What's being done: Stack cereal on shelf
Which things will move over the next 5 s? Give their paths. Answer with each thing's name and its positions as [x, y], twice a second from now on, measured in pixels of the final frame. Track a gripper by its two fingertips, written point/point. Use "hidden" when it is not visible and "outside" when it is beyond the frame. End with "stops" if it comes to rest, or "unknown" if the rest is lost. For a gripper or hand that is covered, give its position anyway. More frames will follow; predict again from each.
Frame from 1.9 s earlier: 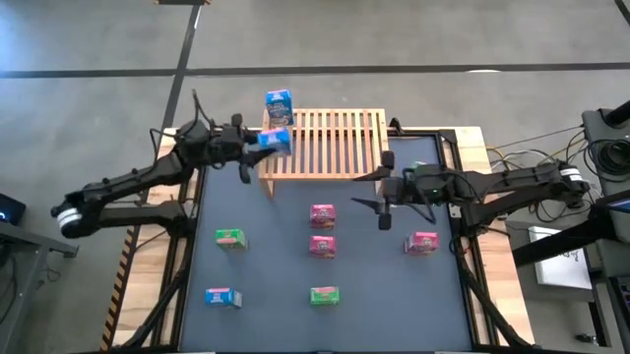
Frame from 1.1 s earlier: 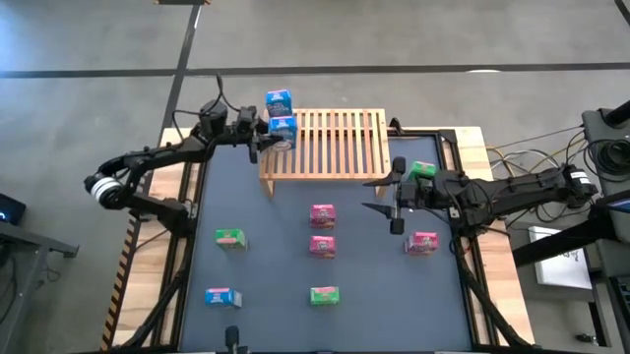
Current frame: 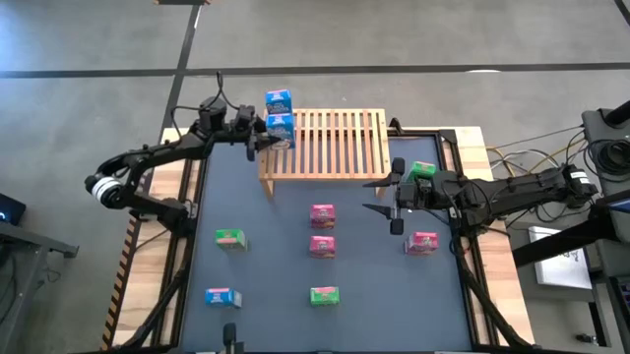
robot's left gripper: [280, 129]/[280, 138] [268, 127]/[270, 138] [253, 135]/[256, 147] [266, 154]/[265, 166] [275, 157]/[275, 168] [277, 155]/[277, 166] [275, 150]/[276, 161] [273, 151]/[275, 162] [257, 159]/[258, 172] [252, 176]/[252, 188] [240, 198]/[239, 209]
robot's right gripper: [362, 202]/[363, 186] [362, 202]/[363, 186] [358, 207]/[358, 191] [350, 209]/[351, 194] [351, 209]/[351, 193] [351, 209]/[351, 193] [351, 209]/[351, 194] [351, 209]/[351, 194] [356, 207]/[357, 192] [348, 213]/[349, 199] [347, 213]/[348, 199]

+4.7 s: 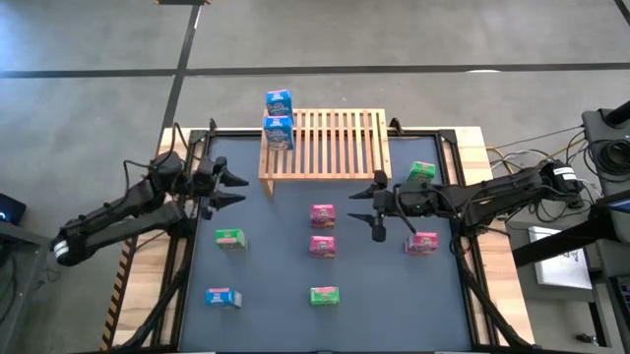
blue cereal box: [223, 298] [223, 298] [223, 298] [223, 298] [223, 298] [224, 298] [224, 298] [238, 281] [255, 237] [267, 194] [272, 175]
robot's left gripper: [249, 185]/[246, 197] [241, 211]/[240, 222] [251, 239]/[250, 253] [245, 271]/[245, 285] [221, 285]/[221, 299] [218, 283]/[219, 306] [218, 287]/[218, 304] [224, 287]/[225, 296] [243, 229]/[243, 239] [256, 177]/[255, 186] [264, 152]/[264, 161]
robot's right gripper: [348, 213]/[348, 198] [347, 215]/[348, 200] [347, 231]/[346, 216] stops

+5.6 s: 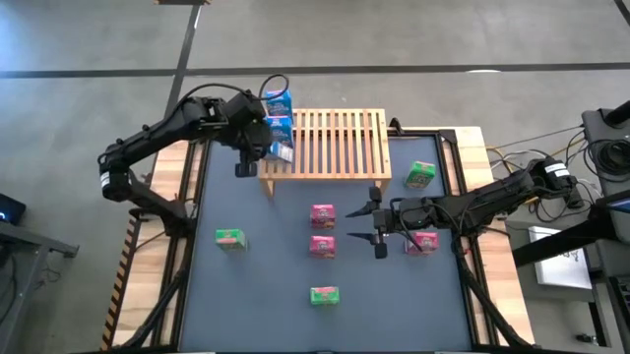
robot's left gripper: [264, 145]/[264, 154] [267, 145]/[266, 158] [263, 141]/[263, 155] [256, 137]/[258, 152] [255, 135]/[256, 150] [248, 130]/[251, 144] [254, 134]/[257, 148] [259, 135]/[262, 148] [262, 140]/[265, 152] [264, 142]/[266, 155] [251, 144]/[254, 157]

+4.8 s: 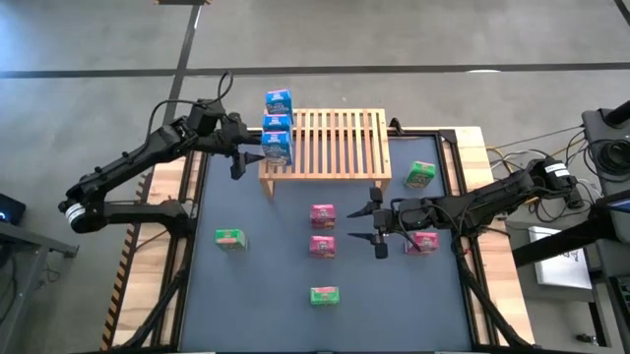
robot's left gripper: [262, 145]/[264, 157] [239, 152]/[242, 165] [249, 173]/[250, 186] [260, 188]/[260, 203] [266, 192]/[266, 206] [270, 193]/[270, 207] stops
robot's right gripper: [347, 233]/[346, 218] [347, 233]/[346, 218] [348, 225]/[349, 211] [340, 224]/[341, 211] [334, 218]/[335, 205] [333, 219]/[335, 202] [333, 219]/[335, 201] [334, 223]/[337, 204] [330, 225]/[334, 205] [325, 223]/[328, 203] [316, 228]/[318, 209]

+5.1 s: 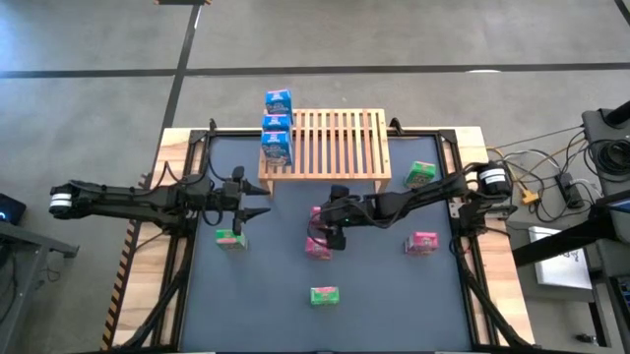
pink cereal box: [323, 217] [323, 217] [323, 216] [328, 189] [328, 143] [329, 117] stops
robot's left gripper: [271, 195]/[271, 209] [271, 195]/[271, 209] [271, 195]/[271, 209] [271, 195]/[271, 209] [271, 195]/[271, 209] [271, 190]/[271, 205] [271, 193]/[271, 207] [270, 194]/[270, 208] [270, 194]/[270, 208] [270, 194]/[270, 208] [278, 207]/[276, 220]
robot's right gripper: [317, 227]/[319, 209] [321, 220]/[323, 210] [322, 223]/[322, 213] [330, 189]/[331, 178] [330, 139]/[331, 129] [330, 116]/[330, 107] [331, 113]/[331, 104] [330, 116]/[330, 105] [333, 115]/[333, 102] [345, 119]/[346, 105] [339, 158]/[338, 143]

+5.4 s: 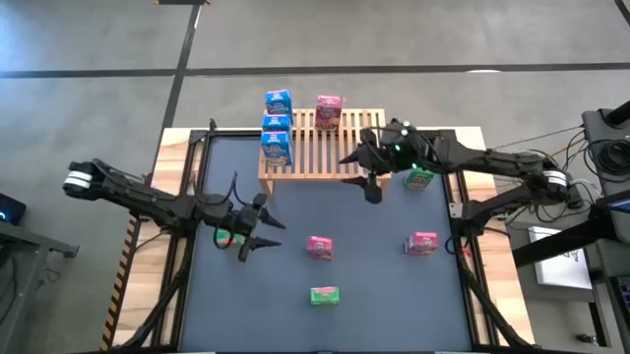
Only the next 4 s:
pink cereal box: [319, 248] [321, 244] [324, 245] [329, 262] stops
robot's left gripper: [286, 229]/[282, 243] [302, 238]/[295, 259] [318, 230]/[314, 256] [314, 236]/[310, 258] [307, 232]/[303, 253] stops
robot's right gripper: [341, 178]/[340, 163] [348, 187]/[348, 172] [347, 187]/[347, 172] [347, 194]/[346, 179] [345, 224]/[343, 208] [342, 249]/[340, 234] [342, 268]/[339, 254] [343, 279]/[339, 264] [349, 294]/[344, 279]

